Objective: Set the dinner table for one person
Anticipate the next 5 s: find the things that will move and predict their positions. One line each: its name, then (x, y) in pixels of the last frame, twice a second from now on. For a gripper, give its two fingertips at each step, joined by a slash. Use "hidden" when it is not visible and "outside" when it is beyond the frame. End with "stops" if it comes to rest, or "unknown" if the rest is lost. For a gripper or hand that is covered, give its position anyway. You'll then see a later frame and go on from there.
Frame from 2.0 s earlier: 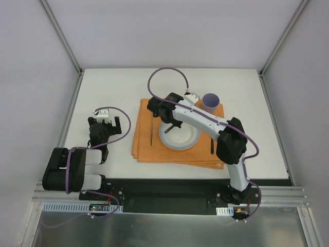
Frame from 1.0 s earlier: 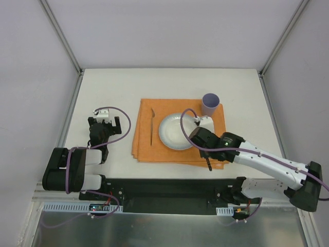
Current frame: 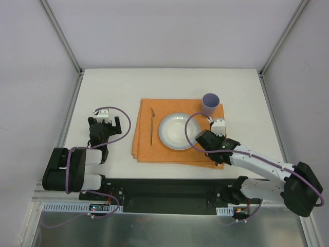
silver spoon with dark handle: (215, 145) (212, 139) (210, 133) stops
robot's right gripper: (218, 145)/(218, 145) (213, 133)/(213, 133) (211, 136)/(211, 136) (211, 134)/(211, 134) (208, 135)/(219, 135) (209, 126)/(218, 127) (187, 142)/(187, 142) (166, 155)/(166, 155) (169, 155)/(169, 155) (174, 150)/(174, 150) (179, 149)/(179, 149)

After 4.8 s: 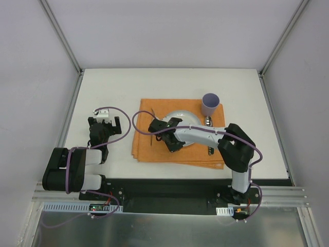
robot's right gripper: (179, 148)/(179, 148) (165, 154)/(165, 154) (188, 119)/(188, 119) (236, 132)/(236, 132) (245, 139)/(263, 145) (233, 139)/(255, 144) (233, 141)/(253, 146) (238, 135)/(257, 143) (237, 126)/(253, 132) (231, 121)/(248, 125) (230, 121)/(248, 125)

